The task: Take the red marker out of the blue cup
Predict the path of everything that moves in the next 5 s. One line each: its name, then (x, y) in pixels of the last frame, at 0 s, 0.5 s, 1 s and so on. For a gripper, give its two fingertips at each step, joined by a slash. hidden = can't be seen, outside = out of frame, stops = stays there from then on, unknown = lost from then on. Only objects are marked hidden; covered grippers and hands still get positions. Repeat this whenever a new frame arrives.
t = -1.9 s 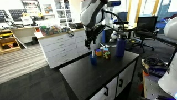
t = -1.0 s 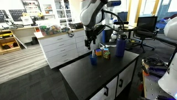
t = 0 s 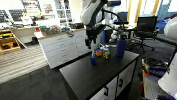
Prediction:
gripper: (95, 43)/(90, 48) (96, 43)/(91, 47) (97, 44)/(92, 48) (98, 47)/(92, 51) (99, 48)/(92, 51) (98, 48)/(92, 52) (97, 47)/(92, 51) (98, 48)/(91, 51) (97, 49)/(91, 52) (97, 50)/(91, 53) (98, 50)/(91, 53)

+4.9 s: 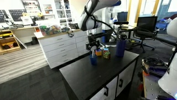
red marker: (93, 57) (93, 57) (93, 57) (93, 57) (94, 57) (95, 56) (95, 54) (94, 49) (93, 48) (92, 49) (92, 54)
gripper: (98, 50)/(91, 53) (97, 50)/(91, 53) (97, 51)/(91, 53) (95, 52)/(93, 53) (94, 52)/(93, 52) (94, 52)/(93, 52) (93, 49)/(92, 50) (93, 44)/(92, 45) (91, 42)/(90, 43) (90, 44)/(89, 45) (88, 49)/(87, 50)

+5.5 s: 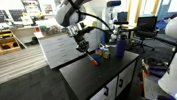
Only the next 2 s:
red marker: (92, 59) (92, 63) (93, 65) (93, 68) (92, 69)
gripper: (88, 54)/(87, 55) (88, 57)/(87, 58) (89, 60)/(89, 61) (91, 63)/(90, 64) (91, 61)/(88, 65)

